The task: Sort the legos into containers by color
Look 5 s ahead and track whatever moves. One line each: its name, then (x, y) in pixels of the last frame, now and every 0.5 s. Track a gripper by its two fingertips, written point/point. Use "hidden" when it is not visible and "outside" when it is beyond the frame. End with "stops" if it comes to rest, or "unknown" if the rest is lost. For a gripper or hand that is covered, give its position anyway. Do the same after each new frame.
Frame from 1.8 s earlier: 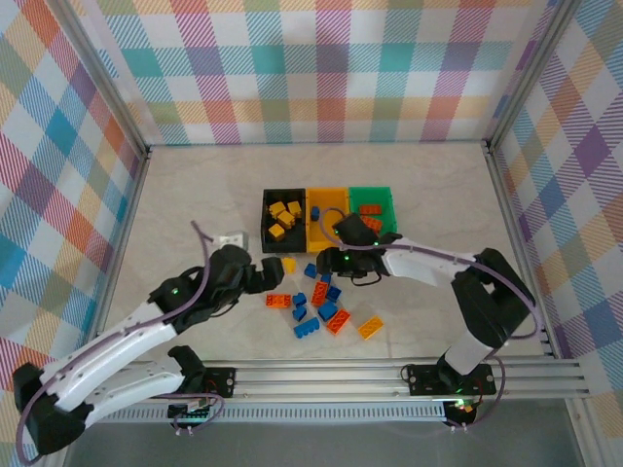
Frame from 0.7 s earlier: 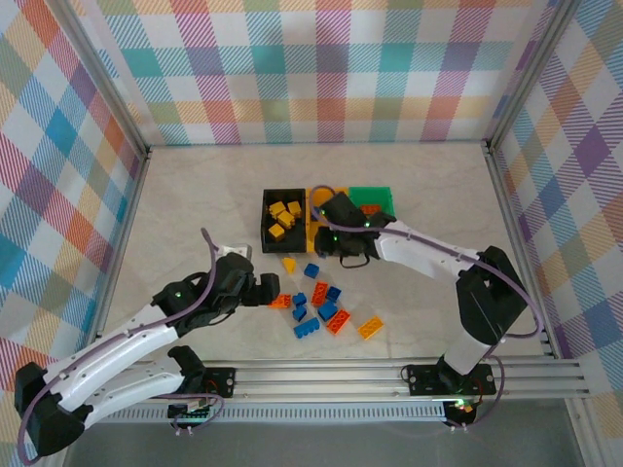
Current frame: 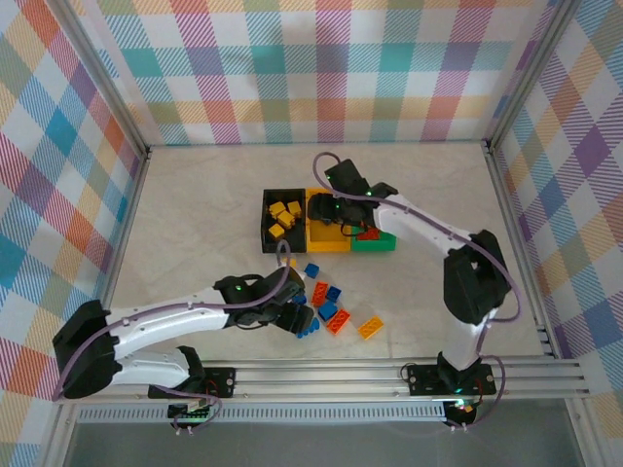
long blue brick: (307, 328) hidden hidden hidden hidden (332, 233) stops
small blue brick: (311, 270) (311, 270) (311, 270) (311, 270) (311, 270) (311, 270) (311, 270) hidden hidden (318, 219) (318, 220)
robot's left gripper: (280, 305)/(305, 317) (301, 319)/(315, 329) (303, 328)/(310, 333) (307, 251)/(314, 253) (325, 212)/(342, 213) (299, 208)/(333, 207) (227, 264)/(262, 256) (221, 270)/(257, 261) (230, 272)/(264, 266) (248, 280)/(279, 277) (281, 286)/(306, 291)
robot's right gripper: (315, 211)/(340, 214) (329, 227)/(356, 232) (338, 225)/(365, 231) (349, 238)/(375, 245) (352, 260)/(378, 267) (324, 267)/(349, 268) (301, 266)/(325, 265) (309, 270)/(322, 268) (315, 230)/(328, 230) (310, 204)/(335, 204) (329, 228)/(355, 230)

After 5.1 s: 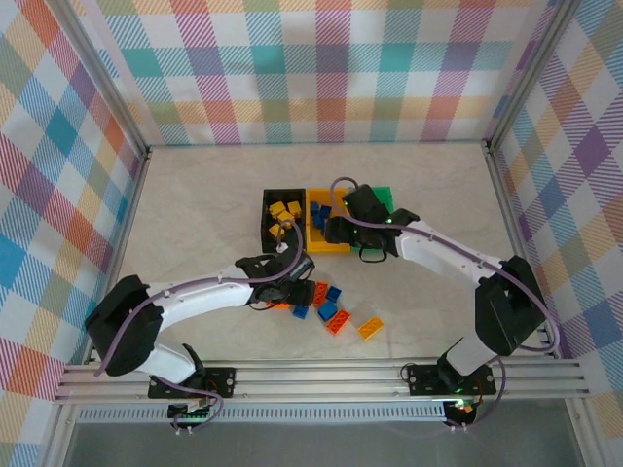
robot's left gripper: (282, 287)/(307, 292) (293, 294)/(310, 300) (295, 294)/(306, 298) (312, 229)/(323, 231) (323, 212)/(344, 215) (295, 210)/(331, 212) (253, 252)/(288, 250) (241, 259)/(277, 256) (232, 266)/(267, 261) (243, 277)/(275, 274) (282, 316)/(309, 327)
robot's right gripper: (332, 232)/(358, 234) (339, 235)/(366, 237) (341, 233)/(368, 237) (353, 243)/(380, 248) (348, 273)/(374, 276) (334, 297)/(359, 295) (331, 297)/(352, 293) (343, 292)/(354, 290) (320, 236)/(331, 235) (310, 211)/(332, 210) (322, 225)/(347, 226)

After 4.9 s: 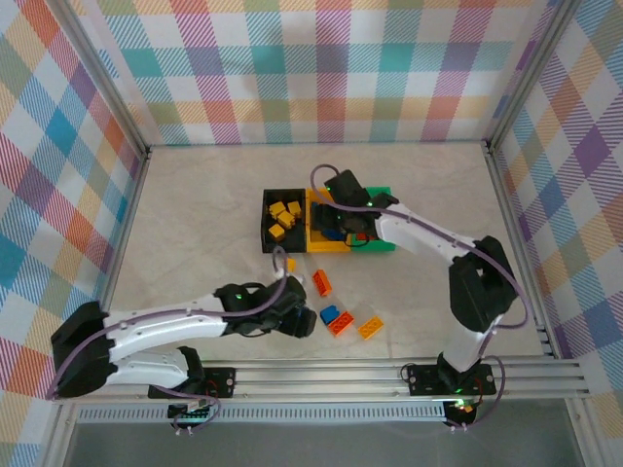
robot's left gripper: (280, 309)/(308, 319) (286, 313)/(310, 324) (297, 310)/(308, 315) (301, 252)/(312, 255) (323, 215)/(337, 217) (308, 203)/(343, 205) (249, 235)/(286, 233) (225, 244)/(262, 237) (224, 259)/(261, 251) (225, 276)/(260, 268) (225, 280)/(260, 272)
robot's right gripper: (318, 220)/(344, 221) (332, 238)/(358, 239) (336, 238)/(362, 240) (351, 255)/(377, 257) (351, 277)/(376, 277) (330, 308)/(355, 299) (316, 316)/(338, 304) (323, 313)/(336, 307) (315, 232)/(330, 230) (314, 216)/(339, 214) (311, 272)/(338, 266)

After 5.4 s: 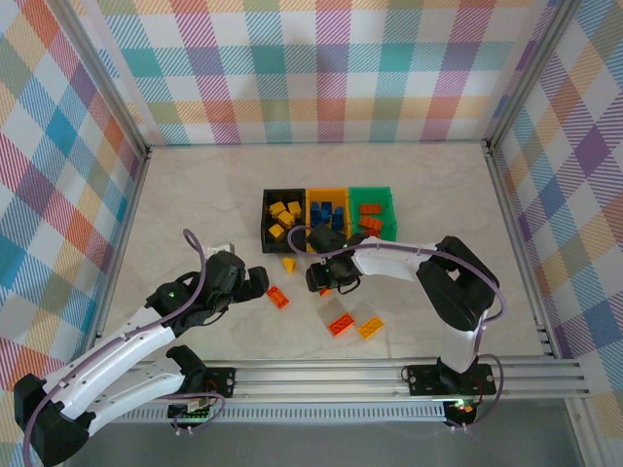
long orange brick: (321, 282) (319, 283) (318, 285) (320, 280) hidden (364, 221) (362, 221) hidden hidden hidden (361, 221)
robot's left gripper: (225, 283)/(260, 276) (229, 284)/(264, 277) (231, 284)/(266, 277) (230, 284)/(265, 277) (234, 282)/(269, 276) (243, 283)/(278, 279) (262, 291)/(293, 293) (263, 299)/(285, 301) (261, 295)/(284, 299) (267, 291)/(277, 292) (323, 235)/(333, 236)
robot's right gripper: (314, 285)/(331, 281) (316, 266)/(326, 264) (303, 277)/(328, 271) (313, 282)/(321, 280) (363, 214)/(371, 215) (354, 199)/(377, 203) (350, 219)/(378, 223) (353, 226)/(380, 230) (354, 230)/(381, 234) (356, 232)/(383, 236) (374, 249)/(402, 256)

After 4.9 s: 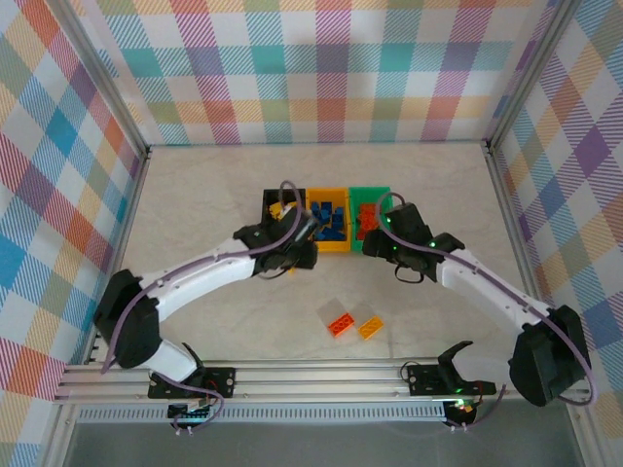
long yellow brick: (370, 327) (370, 327) (370, 327) (371, 328) (370, 324) (345, 280) (287, 217) (286, 208) (285, 204) (285, 203) hidden
yellow sloped brick: (289, 265) (289, 265) (289, 265) hidden hidden (289, 265) (289, 265) (289, 265) (289, 265) hidden (274, 220)
robot's left gripper: (300, 253)/(310, 254) (364, 209)/(374, 210) (363, 201)/(390, 204) (301, 217)/(336, 219) (253, 251)/(289, 251) (230, 271)/(266, 269) (225, 284)/(261, 281) (213, 284)/(250, 278) (207, 284)/(244, 277) (205, 285)/(242, 277) (214, 284)/(250, 278)
robot's right gripper: (370, 243)/(397, 250) (379, 260)/(406, 267) (375, 277)/(401, 287) (365, 314)/(390, 328) (368, 328)/(385, 337) (336, 271)/(347, 274) (276, 214)/(290, 213) (276, 226)/(302, 221) (281, 267)/(304, 261) (283, 262)/(292, 259) (263, 212)/(274, 209)

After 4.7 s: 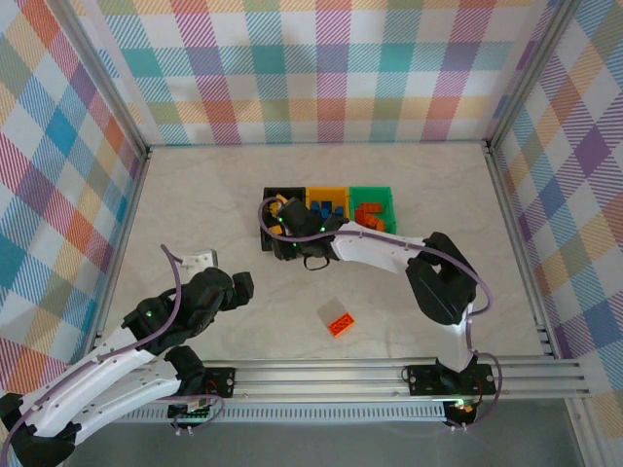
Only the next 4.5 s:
long orange brick: (341, 325) (341, 325) (341, 325) (341, 325) hidden hidden hidden (373, 225) stops
robot's left gripper: (207, 284)/(244, 277) (225, 285)/(261, 282) (292, 292)/(321, 305) (332, 312)/(352, 330) (337, 320)/(344, 329) (334, 276)/(343, 282) (369, 212)/(382, 215) (336, 202)/(370, 207) (215, 197)/(253, 193) (181, 236)/(214, 230)
robot's right gripper: (279, 248)/(289, 246) (261, 206)/(284, 202) (316, 210)/(344, 212) (362, 236)/(392, 244) (377, 229)/(407, 240) (391, 228)/(420, 242) (387, 239)/(416, 253) (383, 241)/(415, 255) (389, 230)/(423, 241) (393, 231)/(428, 238)

